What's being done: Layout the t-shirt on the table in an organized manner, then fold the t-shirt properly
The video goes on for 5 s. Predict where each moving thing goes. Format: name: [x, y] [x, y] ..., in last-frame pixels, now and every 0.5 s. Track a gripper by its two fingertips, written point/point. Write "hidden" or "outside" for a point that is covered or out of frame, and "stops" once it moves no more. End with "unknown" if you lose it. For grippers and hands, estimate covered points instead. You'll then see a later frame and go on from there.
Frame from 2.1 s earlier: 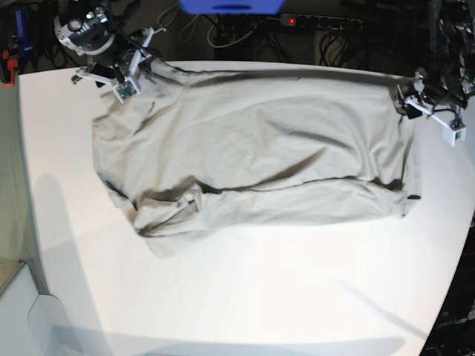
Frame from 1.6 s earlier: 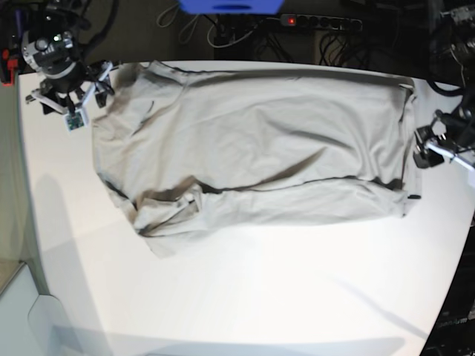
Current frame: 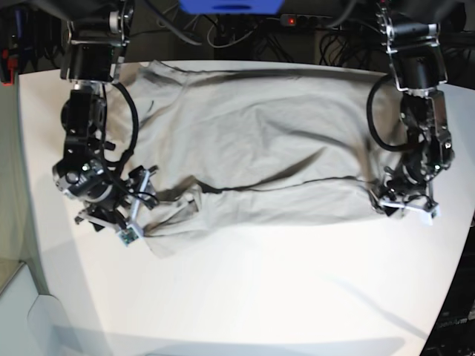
light grey t-shirt: [249, 150] [249, 151] [252, 157] [252, 157] [252, 157] [252, 157] [251, 162] stops
robot's left gripper: [394, 198]/[377, 212] [382, 238]/[381, 239] [414, 241]/[408, 249] [433, 216]/[413, 240] [425, 185]/[403, 208] [421, 175]/[400, 197] [421, 175]/[400, 197] [424, 174]/[402, 196] [418, 172]/[394, 194] [418, 153]/[391, 171] [440, 156]/[412, 176]
robot's right gripper: [152, 205]/[128, 219] [171, 195]/[149, 212] [173, 195]/[151, 212] [181, 196]/[161, 215] [186, 195]/[166, 212] [186, 213]/[176, 221] [176, 281]/[175, 282] [196, 344]/[183, 348] [160, 267]/[138, 270] [133, 219]/[106, 230] [134, 211]/[106, 222]

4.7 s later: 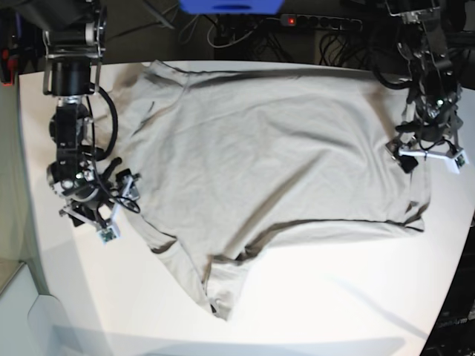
light grey t-shirt: [249, 165] [249, 165] [249, 165] [249, 166] [244, 171] [235, 171] [236, 156] stops
robot's left gripper: [433, 148]/[404, 170] [444, 167]/[416, 187] [437, 162]/[411, 184] [421, 174]/[418, 176] [417, 179]/[417, 179] [417, 182]/[417, 182] [441, 177]/[440, 177] [445, 169]/[444, 169] [430, 151]/[429, 151] [433, 193]/[431, 194] [437, 187]/[411, 187]
robot's right gripper: [133, 207]/[104, 219] [136, 224]/[107, 234] [146, 234]/[117, 244] [144, 220]/[124, 226] [113, 233]/[110, 234] [101, 208]/[99, 209] [94, 197]/[92, 198] [78, 197]/[75, 198] [95, 195]/[93, 195] [110, 222]/[98, 228] [90, 197]/[72, 205]

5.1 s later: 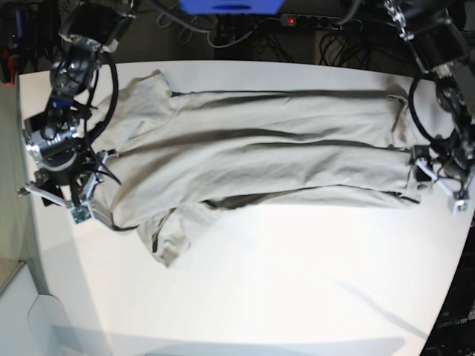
light grey t-shirt: [237, 154] [237, 154] [237, 154] [237, 154] [237, 154] [237, 158] [235, 163] [234, 165] [234, 165] [234, 165] [234, 176]
robot's left gripper: [442, 173]/[416, 174] [422, 121]/[395, 122] [409, 113]/[382, 113] [405, 102]/[379, 103] [400, 107]/[383, 107] [397, 117]/[394, 117] [417, 184]/[414, 184] [417, 180]/[414, 181] stops
robot's right gripper: [89, 195]/[70, 202] [98, 146]/[79, 154] [99, 134]/[81, 142] [111, 122]/[93, 130] [120, 120]/[103, 128] [104, 126]/[103, 127] [52, 175]/[51, 175] [117, 131]/[97, 139] [137, 119]/[115, 125] [146, 97]/[125, 102] [144, 111]/[142, 112]

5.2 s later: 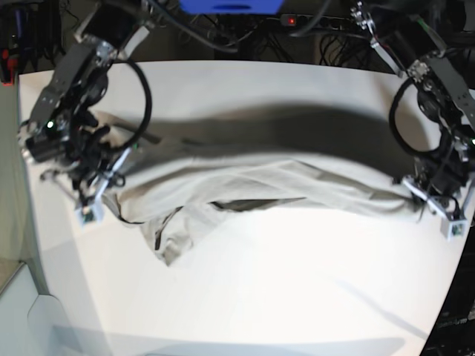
light grey t-shirt: [234, 183] [241, 234] [212, 297] [189, 323] [204, 263] [228, 222] [231, 207] [232, 203] [232, 202] stops
robot's left gripper: [420, 197]/[417, 197] [423, 281]/[420, 281] outside outside [376, 265]/[373, 265] [382, 184]/[379, 184] [392, 165]/[389, 164] [398, 169]/[395, 169] [389, 150]/[386, 150] [403, 146]/[373, 141] [440, 181]/[403, 181]
robot's right gripper: [114, 177]/[112, 178] [66, 305]/[64, 305] outside outside [57, 270]/[56, 270] [123, 167]/[121, 168] [131, 115]/[130, 116] [182, 113]/[181, 114] [198, 102]/[197, 103] [198, 87]/[183, 95] [154, 110]/[131, 117]

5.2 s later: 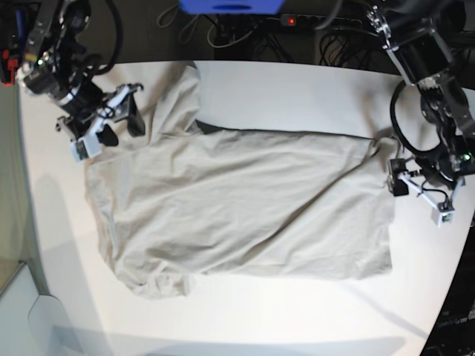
light grey t-shirt: [232, 199] [232, 199] [233, 198] [243, 177] [258, 142] [263, 139] [265, 138] [270, 137] [275, 136] [275, 136] [270, 138]
robot's left gripper: [427, 184]/[392, 187] [371, 207]/[336, 205] [349, 196]/[348, 196] [363, 173]/[361, 173] [392, 146]/[390, 145] [413, 157]/[411, 157] [400, 165]/[399, 166] [414, 156]/[413, 156] [420, 153]/[419, 153] stops
robot's right gripper: [143, 134]/[120, 143] [102, 228]/[85, 229] [128, 201]/[127, 201] [143, 159]/[141, 160] [147, 97]/[146, 98] [164, 172]/[163, 173] [149, 170]/[148, 171] [142, 134]/[140, 135] [137, 207]/[135, 208] [185, 230]/[184, 231] [158, 232]/[157, 233]

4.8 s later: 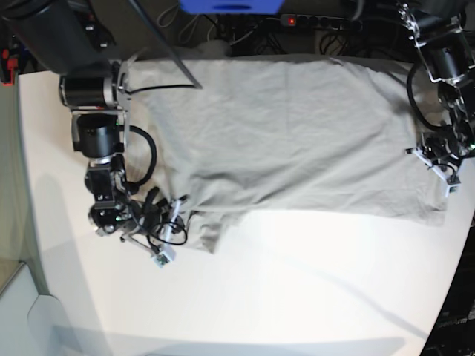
light grey t-shirt: [274, 136] [265, 141] [263, 144] [263, 144] [266, 143] [273, 137] [276, 133] [275, 133] [272, 135] [269, 138] [269, 138]
robot's left gripper: [420, 152]/[419, 152] [417, 154]/[416, 154] [414, 183]/[412, 183] [425, 198]/[423, 198] [423, 195]/[421, 195] [425, 188]/[423, 188] [425, 186]/[424, 187] [426, 185]/[425, 186] stops
robot's right gripper: [180, 225]/[179, 226] [132, 237]/[130, 238] [134, 260]/[132, 260] [151, 244]/[150, 245] [149, 214]/[147, 215] [153, 164]/[152, 165] [147, 186]/[145, 187] [166, 190]/[165, 192] [218, 257]/[216, 258] [176, 257]/[175, 258] [182, 221]/[181, 222]

